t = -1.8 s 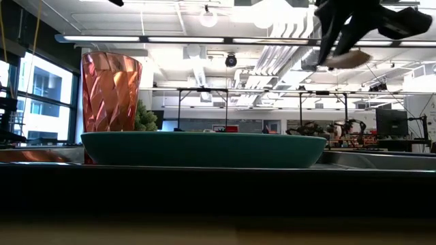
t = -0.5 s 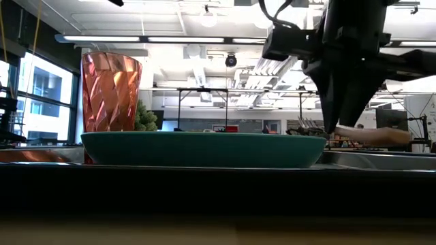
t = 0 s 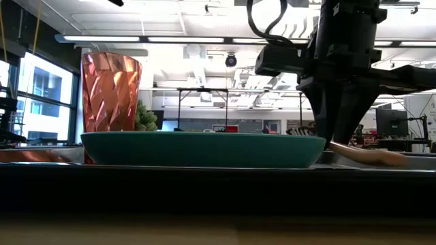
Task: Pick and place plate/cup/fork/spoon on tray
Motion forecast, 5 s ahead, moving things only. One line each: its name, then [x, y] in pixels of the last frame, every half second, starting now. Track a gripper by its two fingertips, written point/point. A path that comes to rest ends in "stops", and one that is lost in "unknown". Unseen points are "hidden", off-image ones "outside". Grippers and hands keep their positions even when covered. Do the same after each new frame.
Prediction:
fork with wooden handle: [349, 151] [351, 158] [349, 161] [348, 161] [350, 162] [353, 165] stops
teal plate: [204, 149] [203, 149] [202, 149] [201, 149] [199, 149] [195, 149] [195, 149] [195, 149] [193, 149] stops
robot's right gripper: [327, 150]/[330, 150] [333, 158]/[336, 158] [330, 164]/[339, 165] [329, 164]/[339, 165] [328, 164]/[340, 165] [321, 163]/[343, 165] [331, 163]/[353, 164] [321, 163]/[342, 165] [321, 163]/[344, 165] [331, 161]/[353, 162] [307, 119]/[324, 122]

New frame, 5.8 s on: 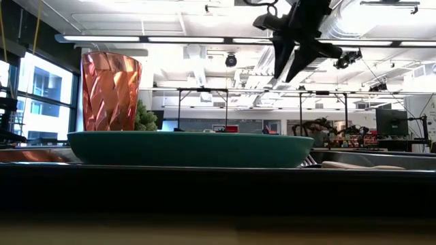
robot's left gripper: outside outside outside outside outside outside [136, 0]/outside [135, 2]/outside stops
robot's right gripper: [276, 80]/[285, 83] [244, 57]/[250, 62] [228, 7]/[232, 13] [224, 32]/[229, 37] [216, 69]/[226, 74] [210, 101]/[222, 105] [209, 130]/[222, 133] [210, 143]/[222, 145] [210, 152]/[222, 153] [209, 156]/[221, 158] [212, 159]/[221, 159]

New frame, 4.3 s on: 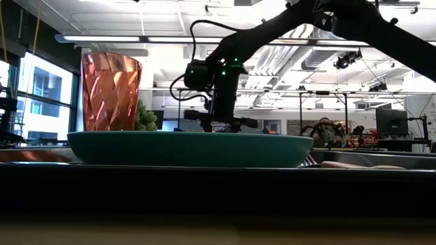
spoon with wooden handle: hidden hidden hidden hidden hidden hidden [224, 103] [241, 81] [263, 53] [288, 55] [313, 65]
robot's left gripper: [136, 1]/outside [136, 2]/outside [134, 4]/[137, 1] [131, 7]/[135, 4] stops
robot's right gripper: [209, 151]/[221, 153] [209, 158]/[221, 159] [217, 159]/[220, 160] [217, 158]/[219, 159] [216, 153]/[217, 154] [214, 139]/[216, 139] [219, 108]/[221, 109] [240, 79]/[242, 80] [268, 55]/[270, 55] [271, 43]/[273, 43] [305, 61]/[307, 61]

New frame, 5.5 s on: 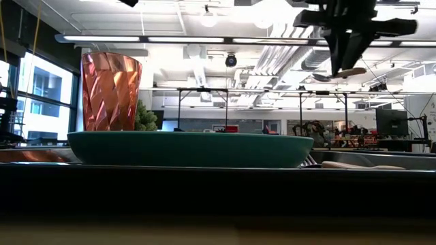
spoon with wooden handle: [339, 75] [346, 89] [353, 105] [358, 126] [384, 144] [384, 151] [385, 158] [388, 162] [376, 164] stops
robot's left gripper: [132, 7]/[134, 4] [136, 2]/outside [136, 2]/outside [136, 2]/outside [136, 2]/outside [136, 2]/outside [136, 2]/outside [136, 2]/outside [136, 2]/outside [136, 2]/outside outside
robot's right gripper: [336, 76]/[338, 76] [344, 84]/[348, 85] [345, 108]/[349, 109] [349, 129]/[354, 130] [381, 147]/[386, 148] [386, 165]/[391, 166] [384, 166]/[396, 166] [391, 167]/[404, 168] [385, 167]/[407, 167] [378, 156]/[399, 156] [307, 92]/[320, 95]

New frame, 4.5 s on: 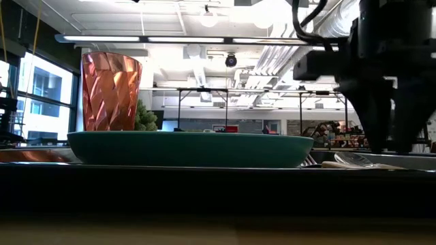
robot's left gripper: [136, 2]/outside outside outside outside outside outside outside outside outside outside outside
robot's right gripper: [378, 156]/[399, 156] [307, 92]/[320, 95] [334, 119]/[349, 120] [376, 153]/[396, 153] [383, 173]/[404, 172] [382, 172]/[391, 171] [379, 171]/[389, 171] [376, 172]/[391, 171] [368, 167]/[390, 166] [329, 118]/[345, 116] [248, 56]/[259, 57]

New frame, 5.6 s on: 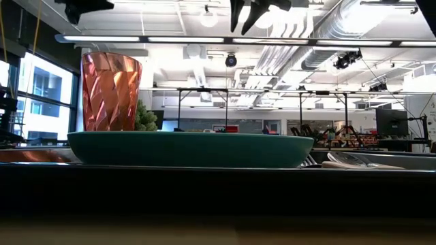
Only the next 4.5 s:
robot's left gripper: [113, 7]/[113, 0] [104, 19]/[103, 12] [107, 51]/[107, 45] [107, 67]/[108, 62] stops
robot's right gripper: [233, 31]/[241, 34] [231, 31]/[240, 34] [224, 28]/[233, 31] [232, 11]/[240, 15] outside outside outside [346, 7]/[342, 17] [358, 33]/[352, 42] [357, 54]/[350, 63]

